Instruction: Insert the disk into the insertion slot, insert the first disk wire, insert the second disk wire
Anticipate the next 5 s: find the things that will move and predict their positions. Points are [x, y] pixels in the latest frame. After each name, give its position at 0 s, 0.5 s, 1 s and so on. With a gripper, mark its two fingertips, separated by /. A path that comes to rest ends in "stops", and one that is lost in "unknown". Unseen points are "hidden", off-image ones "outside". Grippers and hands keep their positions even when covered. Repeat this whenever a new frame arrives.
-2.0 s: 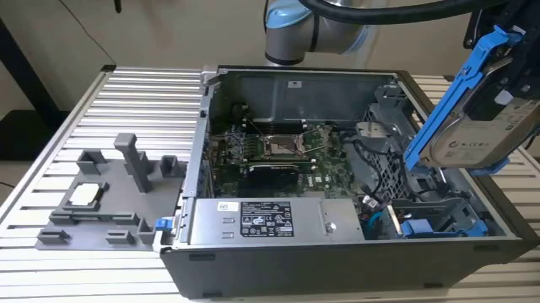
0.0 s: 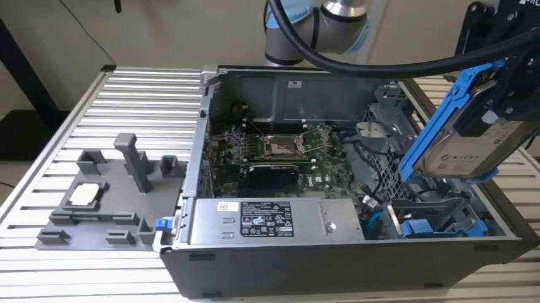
hard disk in blue caddy: [479, 128] [477, 132] [475, 136] [473, 141] [471, 145] [470, 150] [470, 155] [469, 157] [468, 159] [466, 160] [465, 163]
gripper: [455, 118]/[468, 133] [452, 122]/[465, 137] [450, 126]/[462, 141] [447, 130]/[460, 145] [446, 136]/[459, 151] [448, 141]/[460, 157] [448, 146]/[460, 162] [446, 149]/[458, 164] [445, 150]/[457, 165] [444, 151]/[456, 166] [443, 154]/[454, 169]

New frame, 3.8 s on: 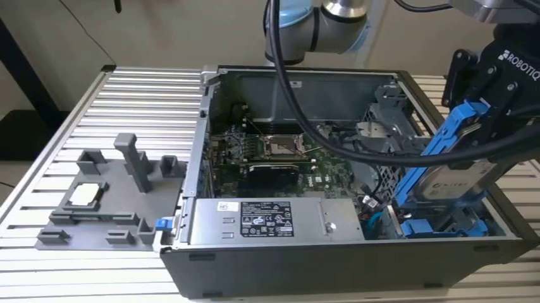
hard disk in blue caddy: [468, 158] [467, 160] [465, 162] [464, 164] [463, 166] [462, 168] [461, 171] [459, 174] [457, 178] [454, 183] [450, 188]
gripper: [445, 149]/[457, 165] [445, 150]/[456, 166] [443, 153]/[455, 168] [442, 155]/[453, 170] [441, 157]/[453, 172] [441, 159]/[452, 174] [441, 161]/[452, 176] [442, 163]/[453, 178] [440, 167]/[450, 182] [436, 171]/[447, 187] [433, 176]/[443, 191]

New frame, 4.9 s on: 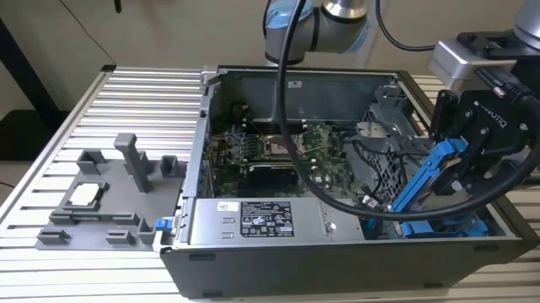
hard disk in blue caddy: [451, 187] [447, 191] [442, 199] [433, 214] [425, 229] [421, 235] stops
gripper: [434, 175]/[444, 190] [431, 179]/[440, 194] [429, 181]/[439, 196] [429, 181]/[439, 196] [428, 178]/[441, 198] [432, 172]/[445, 193] [438, 165]/[452, 185] [443, 159]/[456, 180] [451, 155]/[465, 175] stops

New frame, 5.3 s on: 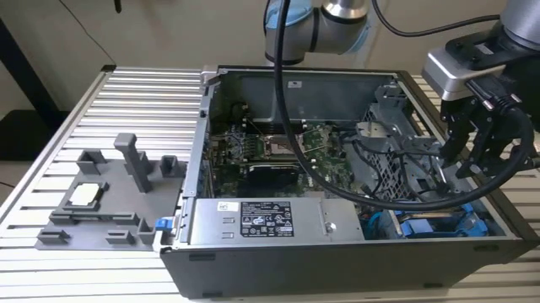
gripper: [449, 153]/[464, 172] [449, 151]/[464, 170] [447, 150]/[461, 168] [446, 150]/[460, 168] [445, 150]/[460, 168] [445, 150]/[459, 168] [444, 150]/[459, 168] [448, 155]/[454, 163] stops

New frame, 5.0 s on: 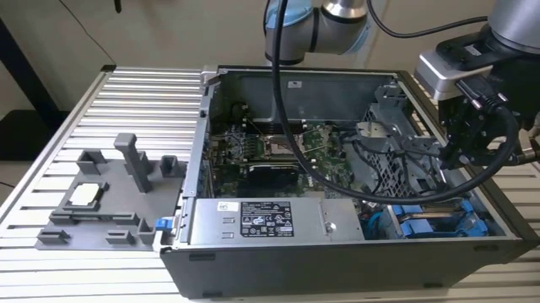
gripper: [449, 157]/[453, 162] [449, 160]/[453, 166] [448, 164]/[452, 170] [449, 166]/[453, 172] [451, 168]/[455, 173] [452, 169]/[456, 175] [451, 171]/[455, 177] [451, 173]/[455, 178] [452, 177]/[456, 182] [449, 179]/[453, 185] [449, 180]/[453, 186]

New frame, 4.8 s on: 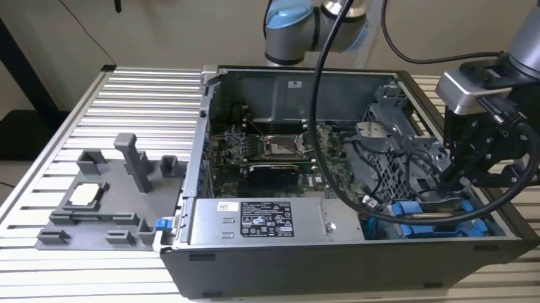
gripper: [449, 180]/[453, 185] [449, 182]/[453, 187] [452, 183]/[456, 189] [452, 187]/[456, 192] [452, 189]/[456, 195] [451, 191]/[455, 196] [450, 192]/[454, 198] stops

